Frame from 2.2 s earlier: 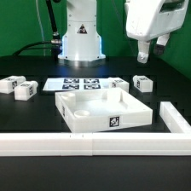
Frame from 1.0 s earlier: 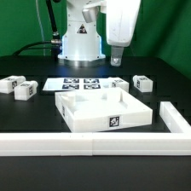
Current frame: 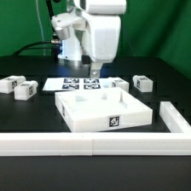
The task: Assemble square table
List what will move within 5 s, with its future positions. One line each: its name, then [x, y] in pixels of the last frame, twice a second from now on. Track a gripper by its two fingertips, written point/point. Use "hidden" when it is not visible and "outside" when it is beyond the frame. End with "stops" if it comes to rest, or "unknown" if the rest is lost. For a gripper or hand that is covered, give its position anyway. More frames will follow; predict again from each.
white square tabletop: [101, 109] [101, 109] [101, 109] [101, 109] [101, 109] [103, 109] [107, 110] [117, 114] [126, 118] [129, 120] [127, 119]
robot gripper: [95, 78]/[87, 69] [86, 84]/[78, 75] [93, 86]/[83, 78] [91, 95]/[80, 86] [90, 105]/[81, 96] [87, 102]/[84, 100] [92, 103]/[90, 101] [104, 106]/[103, 103] [114, 110]/[112, 107] [116, 112]/[115, 109] [115, 115]/[112, 107]

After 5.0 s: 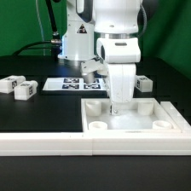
robot gripper: [115, 115]/[112, 107] [116, 116]/[111, 105] [125, 103]/[127, 93] [134, 90]/[143, 81] [141, 78]/[159, 72] [144, 74]/[170, 72] [144, 72]/[170, 70] [142, 73]/[167, 72] [142, 74]/[166, 75] [139, 78]/[163, 79] [135, 83]/[158, 83]

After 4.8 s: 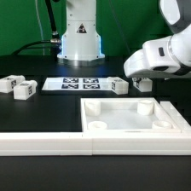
white table leg: [143, 83] [143, 83] [143, 82] [142, 74] [142, 58] [139, 47] [141, 46] [146, 56] [151, 60] [154, 67] [155, 78]
robot gripper: [136, 83]/[159, 83] [137, 83]/[155, 83] [140, 82]/[151, 81] [139, 73]/[152, 72] [139, 56]/[153, 54] [133, 42]/[151, 40] [131, 38]/[152, 35] [135, 44]/[156, 42] [137, 46]/[160, 44] [139, 52]/[162, 51] [142, 62]/[164, 61]

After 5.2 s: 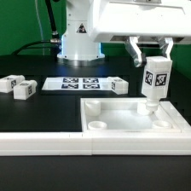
white table leg: [156, 82] [163, 95] [170, 98] [170, 99] [168, 101] [166, 104] [165, 105] stops
robot gripper: [143, 66]/[165, 65] [149, 79]/[171, 77] [157, 82]/[177, 79] [156, 83]/[176, 80] [154, 86]/[175, 83] [152, 89]/[173, 87] [149, 90]/[175, 88] [144, 90]/[179, 88] [142, 91]/[182, 88] [144, 92]/[184, 87] [147, 96]/[185, 88]

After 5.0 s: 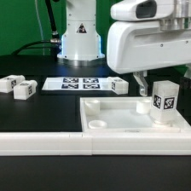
white table leg: [164, 105] [165, 105] [165, 104] [165, 105] [166, 105] [166, 107] stops
robot gripper: [147, 96]/[185, 88] [152, 97]/[185, 90] [155, 96]/[180, 94] [152, 95]/[177, 96] [153, 92]/[173, 96] [154, 94]/[167, 100] [150, 94]/[180, 101] [144, 96]/[189, 99] [146, 101]/[189, 98] [150, 101]/[181, 100] [151, 100]/[177, 104]

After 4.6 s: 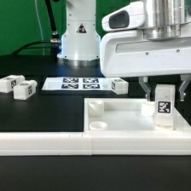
robot gripper: [151, 101]/[179, 101] [151, 100]/[177, 104] [151, 99]/[176, 107] [151, 101]/[177, 106] [151, 103]/[177, 104] [151, 105]/[178, 104] [152, 101]/[173, 107] [155, 100]/[169, 110] [148, 103]/[187, 110] [140, 105]/[188, 104] [146, 104]/[182, 105]

